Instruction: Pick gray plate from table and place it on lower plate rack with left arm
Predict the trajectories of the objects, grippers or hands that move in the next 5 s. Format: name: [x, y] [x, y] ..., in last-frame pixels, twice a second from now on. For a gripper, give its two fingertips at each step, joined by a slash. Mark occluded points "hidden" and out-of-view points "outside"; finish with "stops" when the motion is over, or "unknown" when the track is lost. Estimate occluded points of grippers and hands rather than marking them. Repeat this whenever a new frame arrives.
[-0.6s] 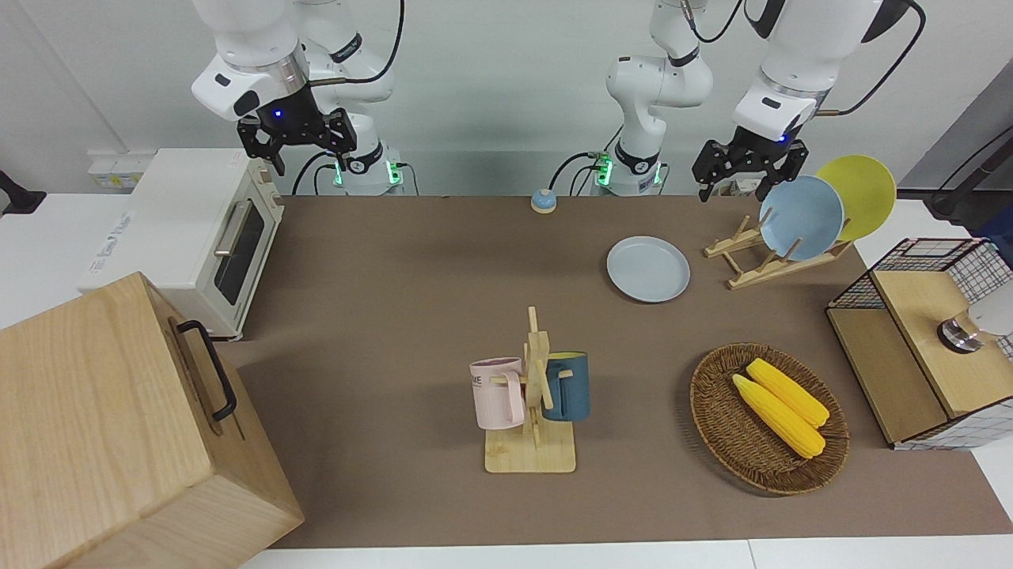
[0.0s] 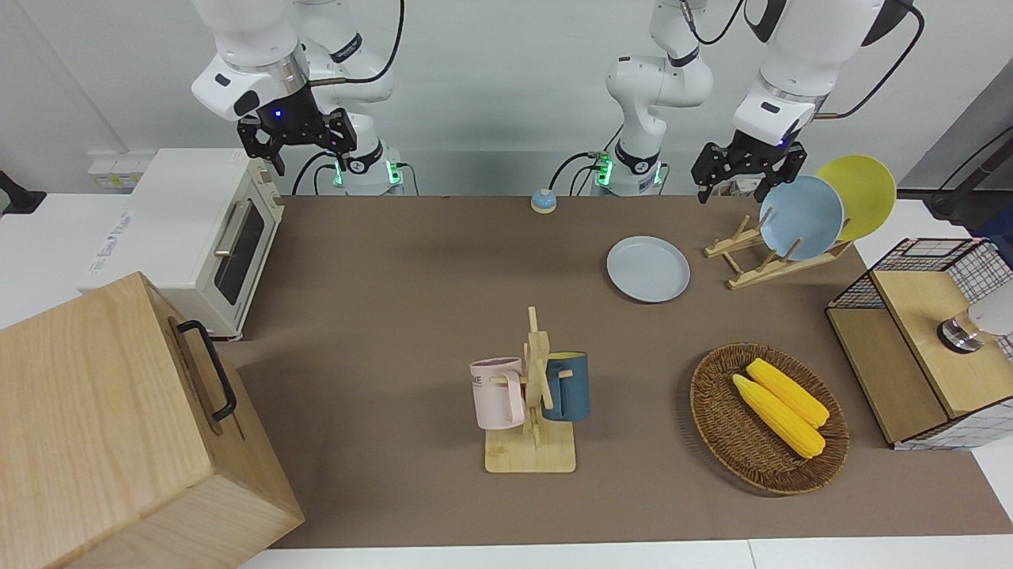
gray plate: [647, 269] [647, 269] [647, 269] [647, 269] [647, 269] [647, 269] [651, 272] [657, 276] [662, 280] [700, 260] [739, 240]
right gripper: [703, 201]/[760, 201] [694, 222]/[749, 221] [686, 244]/[737, 242] [678, 256]/[722, 256] [671, 261]/[704, 266] [665, 266]/[686, 276] [670, 265]/[685, 275] [678, 263]/[689, 272] [687, 261]/[693, 269] [720, 244]/[727, 251] [754, 228]/[761, 233]

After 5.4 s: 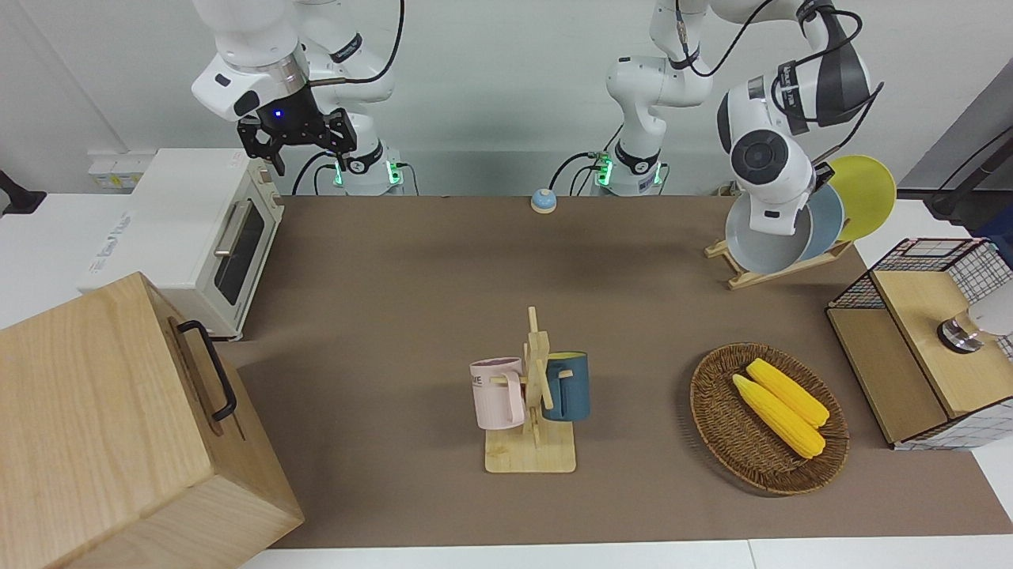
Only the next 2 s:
right gripper: [768, 229]/[776, 232] [762, 243]/[772, 245] [748, 240]/[768, 238] [729, 227]/[765, 221] [711, 215]/[761, 204]

